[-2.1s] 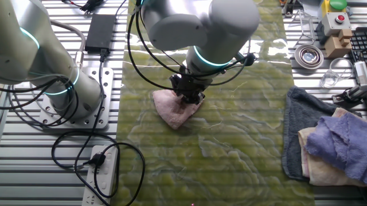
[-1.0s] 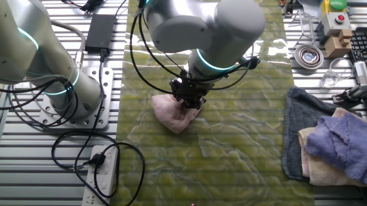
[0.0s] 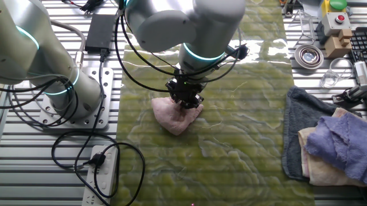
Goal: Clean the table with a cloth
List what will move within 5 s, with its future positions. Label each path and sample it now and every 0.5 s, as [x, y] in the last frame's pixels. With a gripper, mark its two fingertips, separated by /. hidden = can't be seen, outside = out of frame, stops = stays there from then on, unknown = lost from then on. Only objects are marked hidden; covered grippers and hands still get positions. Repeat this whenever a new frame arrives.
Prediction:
pink cloth: [177, 113] [178, 112] [186, 107] [193, 101] [202, 92] [206, 87] [205, 86] [205, 85] [206, 85] [207, 86] [208, 87]
gripper: [178, 107]/[179, 108] [181, 103]/[182, 104] [190, 99]/[192, 100] [202, 91]/[203, 93] [210, 82]/[211, 84] stops

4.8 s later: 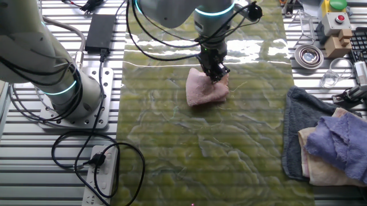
gripper: [211, 81]/[212, 82] [211, 81]/[213, 82] [214, 84]/[216, 85] [218, 82]/[219, 83] [216, 81]/[217, 82] [216, 80]/[217, 82] [216, 80]/[216, 82] [216, 80]/[216, 82] [215, 80]/[216, 82] [215, 82]/[216, 84] [219, 84]/[220, 86]

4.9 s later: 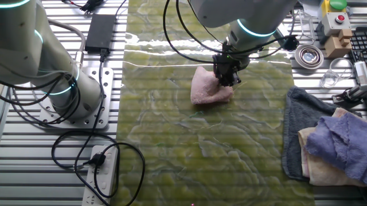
pink cloth: [211, 87] [218, 91] [226, 95] [228, 101] [231, 106] [233, 112] [223, 119] [213, 127] [204, 134] [192, 139] [182, 138]
gripper: [218, 83]/[219, 85] [226, 90]/[227, 91] [237, 93]/[238, 94] [243, 95]/[244, 96] [244, 103]/[245, 104] [238, 110]/[239, 112] [229, 117]/[231, 118] [218, 124]/[220, 125] [207, 130]/[209, 131] [195, 133]/[197, 134] [183, 129]/[184, 131]

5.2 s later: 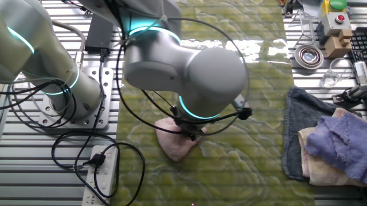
pink cloth: [178, 137] [177, 133] [175, 129] [176, 126] [180, 123] [187, 122] [198, 123] [204, 125] [205, 125] [205, 125] [203, 133]
gripper: [181, 128]/[182, 130] [176, 125]/[177, 126] [175, 122]/[176, 124] [178, 117]/[179, 119] [184, 117]/[184, 118] [192, 117]/[193, 118] [206, 120]/[207, 121] [216, 124]/[217, 125] [216, 124]/[217, 126] [216, 124]/[217, 126] [215, 131]/[216, 133]

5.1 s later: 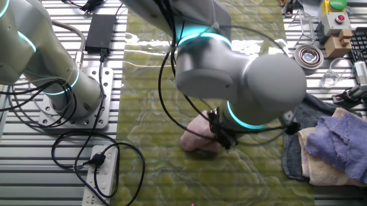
pink cloth: [202, 135] [200, 142] [193, 150] [190, 154] [186, 159] [182, 163] [178, 167] [178, 169] [178, 169] [183, 170] [188, 171]
gripper: [213, 136]/[214, 138] [208, 143]/[209, 145] [203, 150]/[204, 152] [197, 157]/[199, 159] [193, 163]/[195, 165] [190, 167]/[191, 169] [187, 169]/[189, 170] [186, 171]/[187, 173] [187, 171]/[188, 173] [190, 171]/[192, 172] [196, 172]/[197, 173]

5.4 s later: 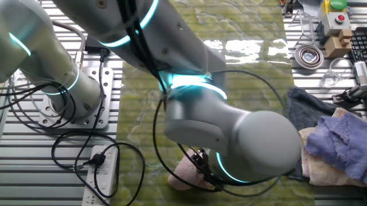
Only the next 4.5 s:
pink cloth: [192, 172] [203, 170] [214, 169] [225, 167] [232, 163] [240, 158] [245, 151] [249, 139] [248, 129] [237, 127]
gripper: [202, 173]/[203, 175] [212, 174]/[213, 176] [223, 171]/[224, 173] [234, 166]/[236, 168] [242, 160]/[243, 162] [248, 156]/[250, 158] [253, 149]/[255, 150] [256, 136]/[257, 138] [252, 123]/[253, 125] [241, 123]/[242, 125]

